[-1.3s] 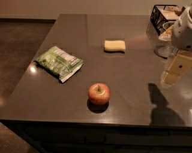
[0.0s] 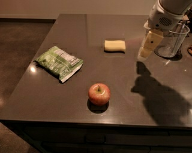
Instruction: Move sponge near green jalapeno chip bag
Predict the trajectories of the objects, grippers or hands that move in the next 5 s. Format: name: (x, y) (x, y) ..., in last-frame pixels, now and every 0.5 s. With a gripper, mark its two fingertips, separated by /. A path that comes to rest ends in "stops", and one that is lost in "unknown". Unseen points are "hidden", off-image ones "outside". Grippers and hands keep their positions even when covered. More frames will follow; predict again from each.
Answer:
yellow sponge: (115, 46) (115, 46) (115, 46) (115, 46) (114, 46) (112, 46) (107, 46) (97, 50) (88, 54) stops
robot gripper: (141, 59)/(145, 26) (128, 54)/(134, 28) (119, 53)/(125, 32) (114, 53)/(119, 38) (115, 53)/(118, 41) (113, 51)/(115, 43) (108, 50)/(110, 42) (99, 54)/(101, 46) (90, 58)/(93, 50) (90, 58)/(92, 50) (89, 62)/(93, 47)

